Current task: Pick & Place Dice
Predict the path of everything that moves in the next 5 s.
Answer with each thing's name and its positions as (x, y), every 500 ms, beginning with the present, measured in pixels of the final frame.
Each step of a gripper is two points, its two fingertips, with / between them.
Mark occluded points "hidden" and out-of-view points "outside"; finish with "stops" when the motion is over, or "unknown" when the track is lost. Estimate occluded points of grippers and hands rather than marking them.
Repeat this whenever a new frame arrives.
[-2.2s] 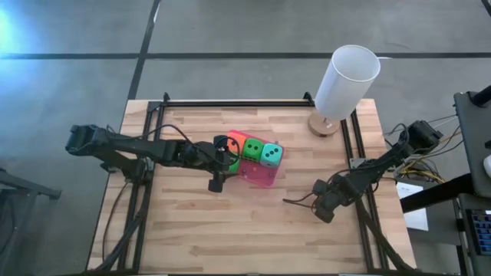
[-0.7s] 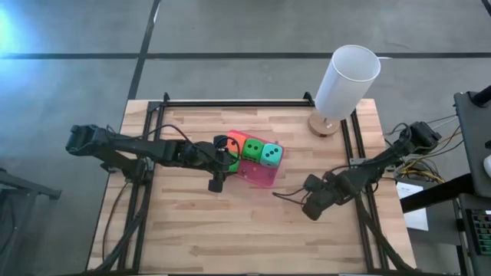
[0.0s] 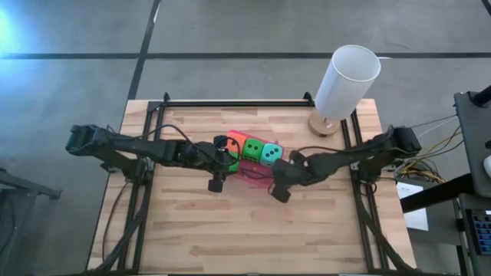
robot's right gripper: (278, 178)/(279, 176) (270, 174)/(273, 169) (272, 177)/(276, 168) (271, 180)/(276, 170) (268, 179)/(273, 169) (269, 185)/(273, 174) (273, 183)/(277, 173) (269, 181)/(273, 170) (268, 185)/(271, 174) (268, 190)/(269, 179) (270, 195)/(270, 184)

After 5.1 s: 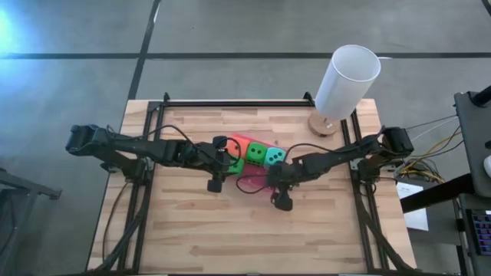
pink plastic tray: (257, 163) (265, 172) stops
large orange die: (239, 147) (244, 160) stops
large green die: (256, 153) (264, 162) stops
large turquoise die: (275, 159) (284, 163) stops
large green die: (234, 166) (245, 180) stops
robot's left gripper: (238, 161)/(237, 173) (239, 161)/(237, 174) (237, 157)/(235, 171) (219, 132)/(221, 144) (221, 131)/(221, 139) (226, 132)/(225, 138) (225, 134)/(224, 139) stops
robot's right gripper: (271, 198)/(271, 188) (286, 205)/(286, 195) (289, 199)/(288, 188) (288, 179)/(288, 167) (289, 173)/(290, 161) stops

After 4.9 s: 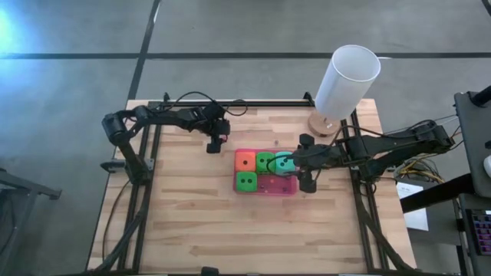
small pink die: (224, 138) (224, 138) (224, 138) (224, 138) (229, 141) (244, 155) (255, 170) hidden hidden (262, 181) (262, 181)
robot's left gripper: (228, 134)/(227, 143) (228, 136)/(228, 143) (226, 137)/(226, 143) (225, 140)/(225, 141) (228, 130)/(228, 132) (247, 154)/(246, 156) (256, 171)/(255, 173) (263, 173)/(261, 178) (260, 167)/(257, 176) (244, 140)/(244, 149) (242, 142)/(242, 149)
robot's right gripper: (287, 172)/(287, 160) (287, 173)/(287, 160) (286, 172)/(286, 160) (286, 172)/(286, 160) (286, 172)/(286, 160) (282, 174)/(283, 161) (269, 180)/(267, 167) (266, 186)/(263, 174) (268, 186)/(265, 175) (273, 155)/(276, 144) (276, 147)/(279, 137)

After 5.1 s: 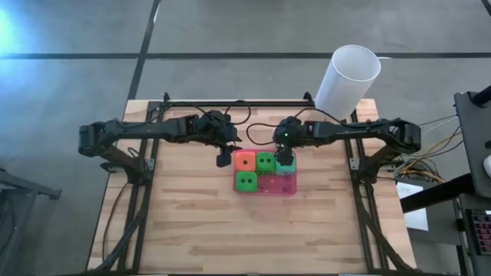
pink plastic tray: (265, 172) (262, 177) (256, 187) (251, 196) stops
large orange die: (245, 161) (243, 165) (241, 171) (239, 176) stops
large green die: (265, 163) (263, 168) (259, 178) (256, 188) stops
large turquoise die: (285, 163) (282, 171) (278, 185) (273, 200) stops
large green die: (246, 181) (242, 184) (234, 190) (229, 193) stops
small pink die: (262, 181) (258, 186) (251, 194) (245, 201) stops
small translucent die: hidden hidden hidden (276, 143) hidden hidden (276, 143) (276, 143) (276, 143) (273, 155) (265, 181)
robot's right gripper: (277, 148)/(279, 138) (277, 154)/(278, 144) (275, 169)/(274, 158) (272, 180)/(270, 169) (274, 154)/(275, 145) (276, 147)/(278, 138) (275, 147)/(278, 138) (276, 145)/(277, 140) (275, 144)/(276, 143) (270, 145)/(270, 144) (268, 187)/(267, 185)

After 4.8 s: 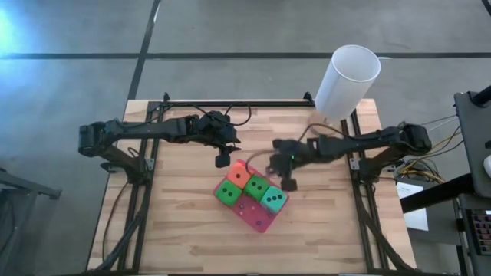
pink plastic tray: (251, 196) (251, 196) (251, 196) (251, 196) (251, 196) (251, 196) (251, 194) (251, 184) (254, 171) (257, 163) (257, 163)
large orange die: (239, 176) (239, 176) (239, 176) (239, 176) (239, 176) (239, 176) (239, 174) (238, 166) (237, 159) (236, 154) (236, 154)
large green die: (256, 188) (256, 188) (256, 188) (256, 188) (256, 188) (256, 188) (256, 186) (256, 175) (256, 162) (256, 153) (256, 153)
large turquoise die: (273, 200) (273, 200) (273, 200) (273, 200) (273, 200) (273, 200) (273, 197) (275, 183) (274, 163) (274, 151) (275, 151)
large green die: (229, 193) (229, 193) (229, 193) (229, 193) (229, 193) (229, 193) (229, 192) (231, 186) (236, 178) (240, 173) (240, 173)
small pink die: (245, 201) (245, 201) (245, 201) (245, 201) (245, 201) (245, 201) (245, 199) (247, 191) (252, 179) (255, 172) (255, 172)
small translucent die: (269, 171) (260, 196) (256, 203) (254, 206) (253, 207) (252, 208) (253, 206) (255, 195) (261, 179) (264, 170) (265, 170)
robot's left gripper: (240, 143)/(240, 150) (241, 148)/(241, 154) (242, 152)/(241, 158) (241, 153)/(240, 158) (239, 154)/(238, 160) (238, 154)/(238, 160) (238, 154)/(237, 160) (224, 152)/(223, 158) (216, 150)/(215, 157) (216, 150)/(215, 156) (202, 150)/(202, 152)
robot's right gripper: (267, 170)/(267, 168) (265, 202)/(264, 200) (263, 209)/(261, 203) (266, 207)/(263, 200) (269, 213)/(266, 207) (271, 224)/(268, 220) (270, 213)/(269, 210) (270, 196)/(270, 194) (274, 167)/(273, 165) (273, 163)/(273, 162) (282, 165)/(282, 165)

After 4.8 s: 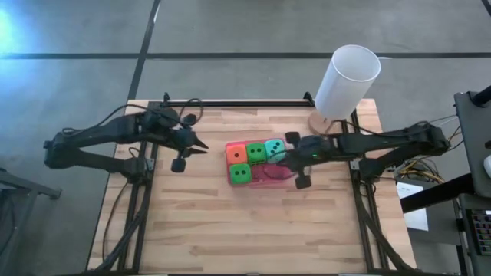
robot's left gripper: (209, 149)/(208, 153) (192, 150)/(191, 152) (170, 147)/(170, 149) (160, 147)/(160, 150) (160, 147)/(160, 150) (184, 154)/(184, 156) (194, 158)/(194, 160) stops
robot's right gripper: (277, 164)/(277, 164) (290, 163)/(290, 163) (306, 161)/(306, 161) (322, 156)/(322, 156) (334, 153)/(334, 153) (319, 163)/(319, 163) (310, 168)/(310, 168) stops

